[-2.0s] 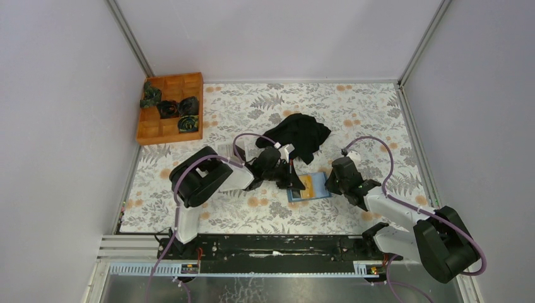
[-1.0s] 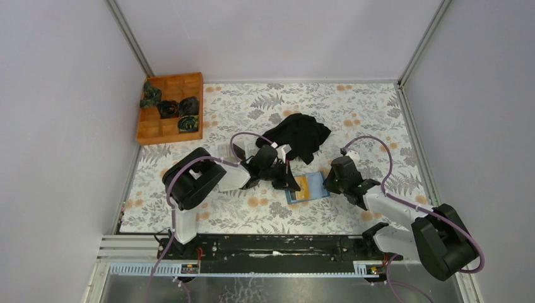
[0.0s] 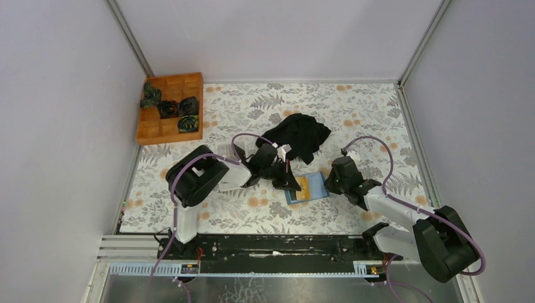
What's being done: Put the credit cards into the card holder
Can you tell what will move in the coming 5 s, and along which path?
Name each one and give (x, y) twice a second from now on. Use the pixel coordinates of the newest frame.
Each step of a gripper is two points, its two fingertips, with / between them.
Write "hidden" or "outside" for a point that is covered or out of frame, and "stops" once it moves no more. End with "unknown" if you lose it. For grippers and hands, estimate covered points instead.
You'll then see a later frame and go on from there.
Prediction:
robot's left gripper: (299, 190)/(299, 190) (300, 189)/(300, 189) (306, 195)/(308, 195) (305, 196)/(311, 195) (304, 198)/(311, 197) stops
robot's right gripper: (325, 183)/(326, 183) (325, 183)/(326, 183) (325, 183)/(325, 183) (324, 182)/(325, 183) (324, 182)/(325, 183) (324, 183)/(325, 183) (323, 183)/(324, 183) (323, 184)/(323, 184) (322, 182)/(322, 182) (316, 181)/(316, 181) (312, 184)/(312, 184)

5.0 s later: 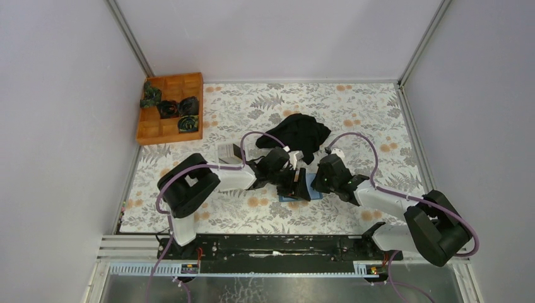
robot's left gripper: (295, 198)/(308, 199) (295, 198)/(310, 200) (294, 197)/(309, 199) (294, 197)/(309, 199) (294, 197)/(299, 198) (294, 197)/(298, 197) (288, 199)/(303, 201) (285, 200)/(300, 201) (280, 197)/(296, 198) (266, 196)/(277, 197) (265, 197)/(268, 197)

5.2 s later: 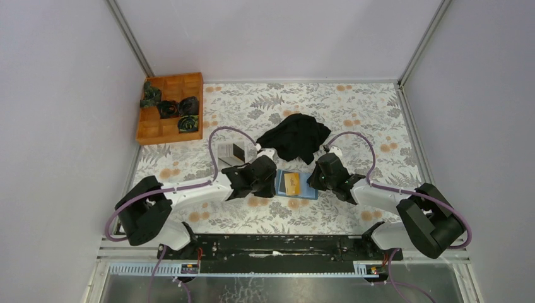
robot's left gripper: (272, 192)/(275, 192) (276, 189)/(279, 190) (279, 186)/(282, 186) (278, 184)/(281, 185) (279, 181)/(283, 182) stops

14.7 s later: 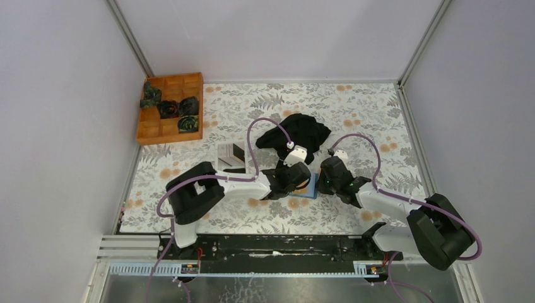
robot's left gripper: (281, 173)/(290, 177) (282, 174)/(291, 177) (283, 174)/(292, 178) (285, 174)/(294, 178) (287, 176)/(296, 179) (285, 173)/(294, 177) (283, 176)/(292, 179) (285, 175)/(294, 179) (285, 175)/(294, 179) (288, 178)/(297, 182) (291, 180)/(300, 184)

